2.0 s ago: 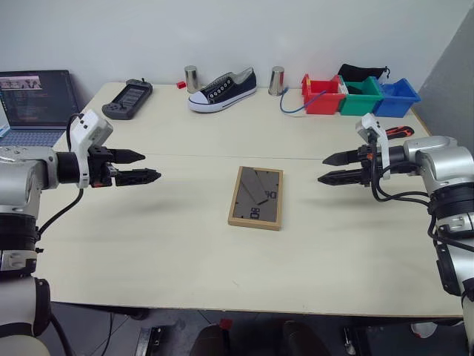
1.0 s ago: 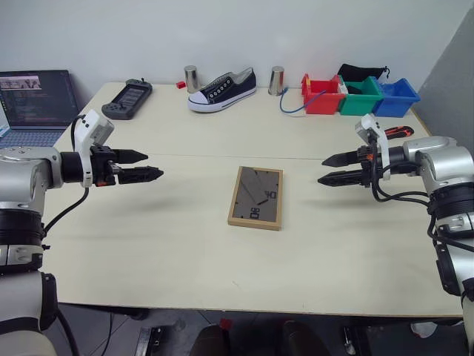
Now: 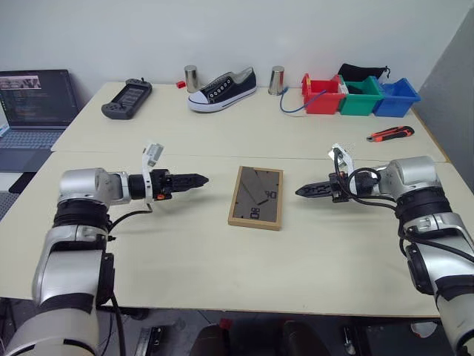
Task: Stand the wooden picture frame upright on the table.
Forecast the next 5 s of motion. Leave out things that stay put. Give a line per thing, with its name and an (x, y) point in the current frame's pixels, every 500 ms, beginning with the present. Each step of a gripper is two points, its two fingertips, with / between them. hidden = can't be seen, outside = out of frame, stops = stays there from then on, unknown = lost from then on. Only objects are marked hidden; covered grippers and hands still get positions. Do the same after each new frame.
wooden picture frame: (256, 197) (254, 197) (252, 198) (254, 198) (253, 197) (253, 196) (253, 192) (249, 186) (242, 184) stops
left gripper: (209, 179)/(204, 184) (225, 187)/(220, 191) (240, 193)/(230, 201) (248, 199)/(239, 209) (249, 201)/(240, 210) (249, 204)/(243, 209) (246, 203)/(242, 207) (241, 198)/(237, 202) (235, 196)/(230, 200) stops
right gripper: (295, 193)/(298, 194) (294, 205)/(296, 206) (282, 205)/(284, 207) (279, 203)/(280, 205) (277, 203)/(279, 205) (275, 204)/(277, 206) (276, 205)/(278, 204) (284, 204)/(288, 198) (290, 208)/(292, 191) (291, 176)/(292, 199) (287, 177)/(288, 194)

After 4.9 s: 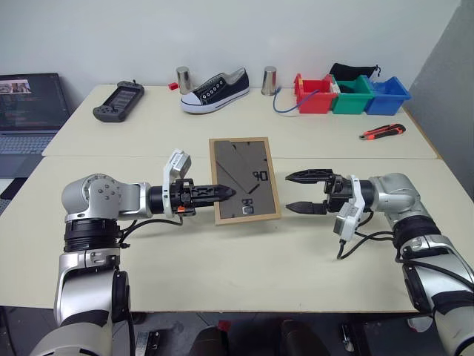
wooden picture frame: (244, 180) (236, 185) (241, 188) (243, 189) (244, 191) (246, 192) (248, 192) (245, 194) (247, 193) (253, 186) (255, 182)
left gripper: (236, 192)/(232, 197) (229, 196)/(225, 200) (233, 200)/(228, 204) (235, 201)/(230, 205) (236, 203)/(232, 207) (237, 203)/(233, 207) (239, 204)/(234, 208) (236, 205)/(232, 209) (238, 203)/(233, 207) (243, 195)/(238, 200) (245, 191)/(240, 196)
right gripper: (284, 178)/(285, 206) (298, 171)/(298, 145) (242, 159)/(247, 160) (233, 168)/(237, 168) (229, 177)/(233, 175) (238, 180)/(242, 178) (247, 184)/(250, 176) (294, 183)/(294, 164) (306, 177)/(305, 194) (291, 178)/(289, 205) (275, 186)/(278, 208)

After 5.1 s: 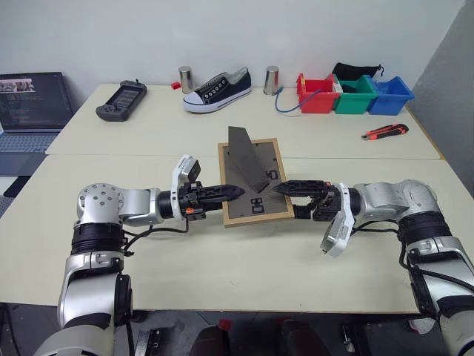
wooden picture frame: (256, 182) (256, 182) (256, 181) (258, 176) (263, 169) (257, 131) (249, 143) (244, 170) (244, 177) (246, 176) (250, 176)
left gripper: (245, 191)/(241, 196) (246, 191)/(241, 196) (247, 191)/(243, 196) (250, 191)/(244, 197) (245, 182)/(240, 197) (220, 179)/(209, 177) (197, 182)/(181, 173) (201, 198)/(184, 185) (203, 204)/(186, 191) (205, 202)/(187, 188) (185, 191)/(164, 178)
right gripper: (272, 188)/(276, 208) (270, 198)/(275, 205) (271, 198)/(276, 204) (273, 193)/(278, 200) (277, 187)/(282, 194) (271, 136)/(274, 154) (260, 138)/(264, 136) (254, 158)/(258, 151) (255, 170)/(259, 161) (260, 183)/(263, 166) (300, 189)/(304, 168)

